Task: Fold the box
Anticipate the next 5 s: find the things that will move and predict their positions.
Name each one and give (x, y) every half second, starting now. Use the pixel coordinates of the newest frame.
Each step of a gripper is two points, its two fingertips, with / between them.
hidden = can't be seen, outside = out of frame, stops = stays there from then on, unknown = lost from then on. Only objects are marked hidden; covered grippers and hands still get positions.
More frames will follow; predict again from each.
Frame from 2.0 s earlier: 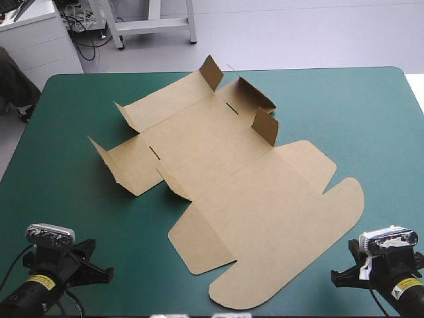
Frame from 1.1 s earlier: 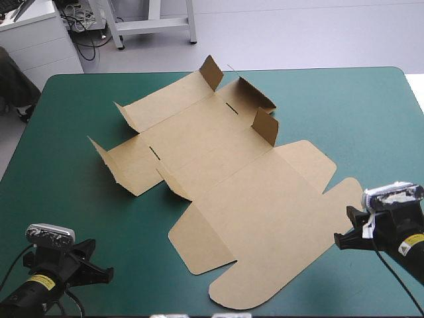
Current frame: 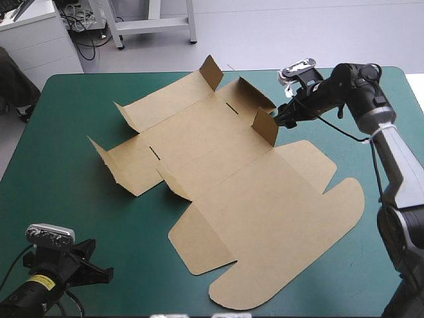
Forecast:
brown cardboard box: (235, 180) (235, 180) (235, 180) (235, 180) (235, 169) (228, 169) (223, 179) (218, 186) (215, 195) (215, 200) (215, 200)
right gripper: (280, 109)/(290, 127) (268, 108)/(275, 122) (258, 121)/(266, 130) (261, 125)/(265, 127) (259, 113)/(263, 114) (231, 106)/(233, 104) (221, 112)/(223, 109) (213, 118)/(215, 115) (207, 124)/(212, 120) (228, 137)/(237, 131) (271, 161)/(283, 154)

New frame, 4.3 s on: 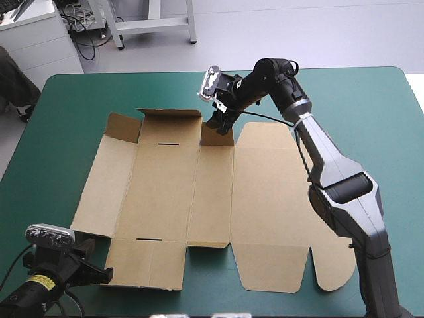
left gripper: (72, 240)/(93, 241) (72, 240)/(93, 241) (72, 240)/(94, 242) (72, 237)/(93, 239) (76, 207)/(96, 211) (85, 184)/(102, 185) (106, 184)/(119, 175) (74, 181)/(89, 176) (75, 198)/(91, 191) (90, 203)/(104, 196) (109, 201)/(117, 196)
right gripper: (208, 126)/(215, 121) (251, 150)/(262, 143) (294, 174)/(308, 166) (333, 202)/(351, 194) (334, 218)/(354, 210) (336, 231)/(356, 223) stops

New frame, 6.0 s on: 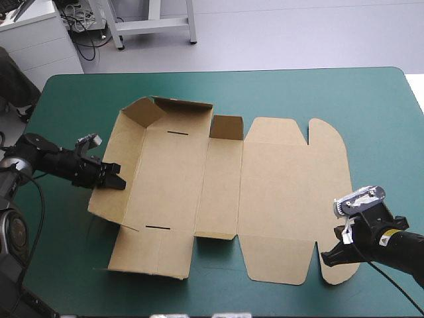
brown cardboard box: (224, 191) (252, 170) (255, 189) (268, 201) (238, 215) (232, 220) stops
left gripper: (123, 187)/(125, 185) (153, 123)/(155, 122) (183, 110)/(184, 112) (213, 104)/(215, 108) (211, 114)/(211, 118) (201, 131)/(201, 135) stops
right gripper: (336, 229)/(356, 222) (345, 214)/(365, 207) (361, 201)/(383, 195) (370, 198)/(392, 192) (370, 197)/(392, 191) (369, 192)/(391, 187) (356, 155)/(371, 162) (342, 119)/(351, 136) (318, 87)/(323, 110) (316, 94)/(317, 114) (313, 111)/(312, 129)

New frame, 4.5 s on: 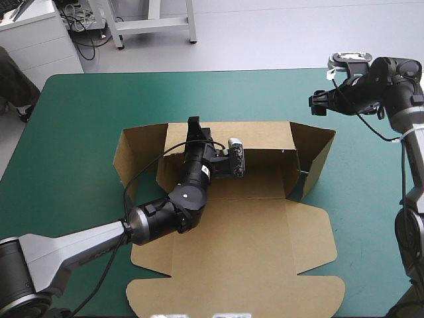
brown cardboard box: (231, 221) (230, 221) (229, 222) (228, 222) (228, 223) (227, 222) (226, 221) (228, 218) (243, 207) (252, 193) (252, 194)
left gripper: (203, 133)/(203, 137) (203, 133)/(203, 137) (203, 133)/(203, 137) (203, 133)/(203, 137) (203, 133)/(203, 137) (202, 133)/(202, 137) (201, 132)/(201, 137) (202, 130)/(203, 139) (208, 125)/(211, 152) (214, 130)/(215, 157) (183, 118)/(196, 140)
right gripper: (316, 93)/(317, 114) (313, 110)/(312, 129) (307, 134)/(304, 151) (301, 158)/(296, 174) (288, 164)/(282, 177) (279, 165)/(275, 174) (280, 162)/(283, 167) (281, 159)/(289, 160) (287, 153)/(293, 153) (299, 142)/(305, 142) (299, 142)/(305, 142)

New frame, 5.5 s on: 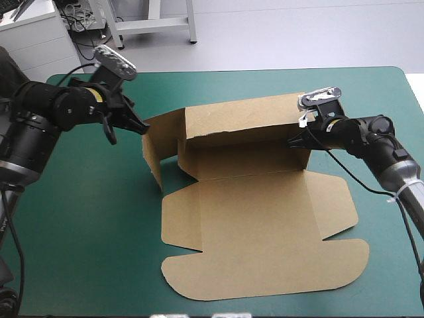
brown cardboard box: (252, 195) (253, 196) (258, 205) (255, 199) (252, 192) (249, 187) (247, 184) (245, 180) stops
left gripper: (113, 96)/(131, 107) (51, 134)/(75, 138) (38, 149)/(64, 152) (37, 148)/(64, 151) (37, 147)/(64, 150) (37, 148)/(63, 151) (37, 151)/(63, 154) (37, 153)/(63, 157) stops
right gripper: (299, 143)/(305, 143) (299, 143)/(306, 143) (305, 140)/(312, 140) (298, 131)/(304, 131) (290, 122)/(296, 122) (286, 119)/(294, 119) (283, 119)/(295, 118) (280, 119)/(296, 117) (282, 126)/(293, 125) (283, 126)/(290, 125) (281, 119)/(295, 119)

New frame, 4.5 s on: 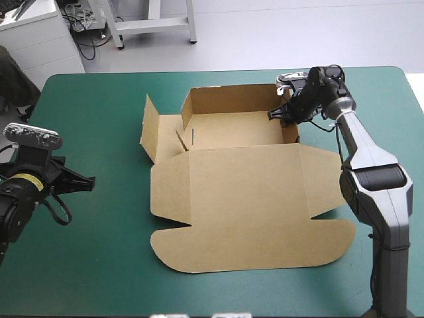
brown cardboard box: (244, 180) (244, 181) (248, 184) (258, 182) (280, 155) (291, 149) (287, 169) (276, 180) (263, 183) (259, 182) (260, 178)
left gripper: (37, 154)/(63, 158) (37, 156)/(62, 160) (36, 156)/(62, 160) (36, 158)/(62, 162) (35, 166)/(61, 170) (36, 165)/(61, 169) (61, 154)/(85, 156) (93, 156)/(110, 154) (120, 171)/(127, 163) (136, 173)/(138, 164) (144, 168)/(146, 159)
right gripper: (284, 126)/(290, 125) (281, 120)/(295, 119) (285, 119)/(297, 118) (297, 112)/(302, 110) (327, 72)/(333, 71) (370, 63)/(376, 63) (372, 80)/(378, 81) (359, 92)/(365, 94) (347, 97)/(353, 98) (339, 96)/(345, 97) (333, 92)/(340, 93)

